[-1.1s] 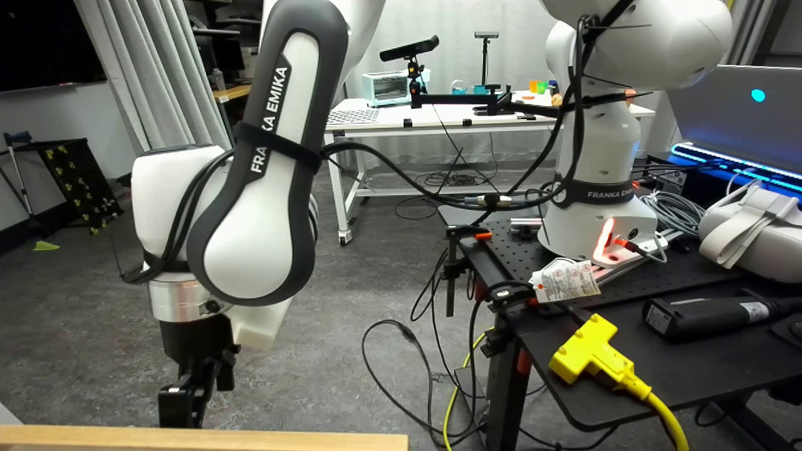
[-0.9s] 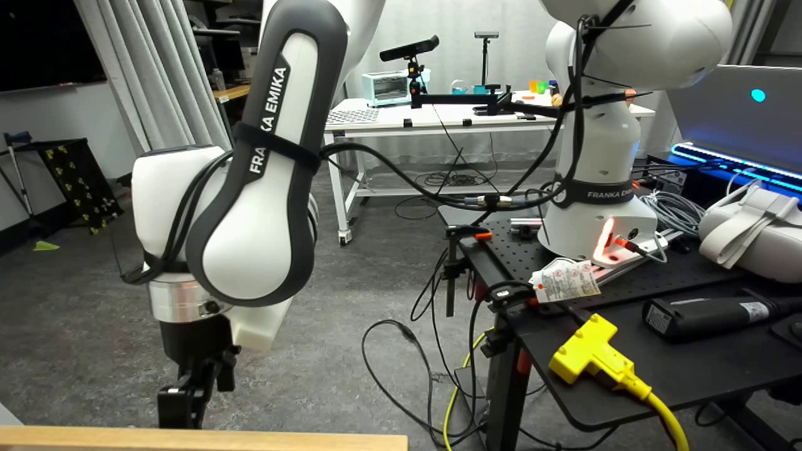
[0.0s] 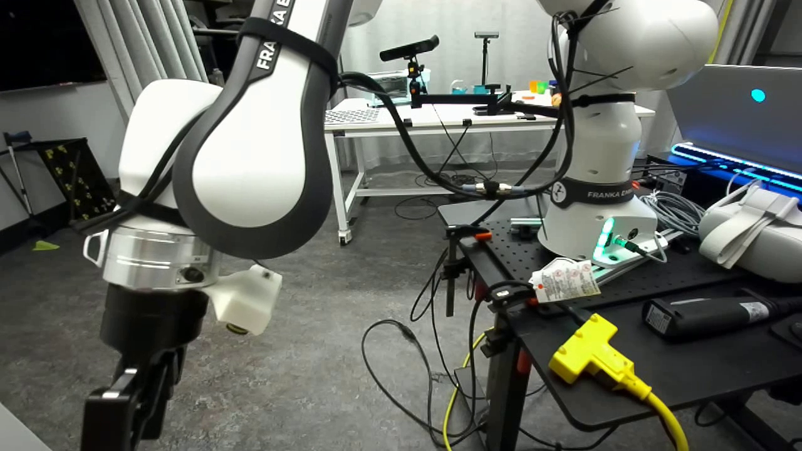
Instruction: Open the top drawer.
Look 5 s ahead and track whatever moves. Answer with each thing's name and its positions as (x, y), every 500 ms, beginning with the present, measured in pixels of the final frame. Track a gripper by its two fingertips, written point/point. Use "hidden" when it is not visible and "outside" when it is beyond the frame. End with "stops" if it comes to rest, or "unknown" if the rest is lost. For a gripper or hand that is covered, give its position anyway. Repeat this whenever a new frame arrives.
white drawer with wooden front: hidden hidden hidden hidden hidden (205, 437) (223, 407) (228, 399) stops
gripper: (146, 438)/outside outside outside outside outside (157, 418)/(156, 419) (258, 330)/(258, 331) (252, 323)/(252, 324) (217, 309)/(217, 309) (183, 375)/(183, 376) (201, 382)/(200, 383)

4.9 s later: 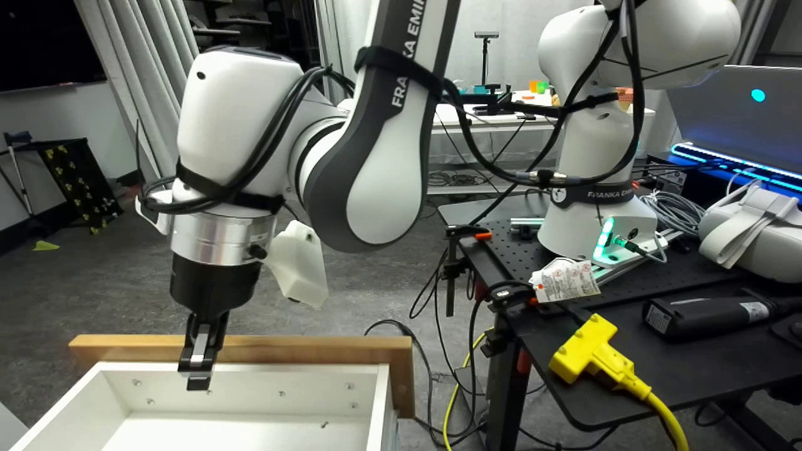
white drawer with wooden front: (229, 396) (237, 388) (249, 370) (256, 359) stops
gripper: (197, 388)/(197, 388) (208, 357)/(208, 357) (234, 305)/(233, 306) (266, 271)/(266, 271) (280, 252)/(280, 252) (281, 245)/(281, 245) (249, 248)/(249, 248) (222, 265)/(221, 267) (229, 258)/(223, 285) (237, 241)/(236, 281) (237, 239)/(237, 279)

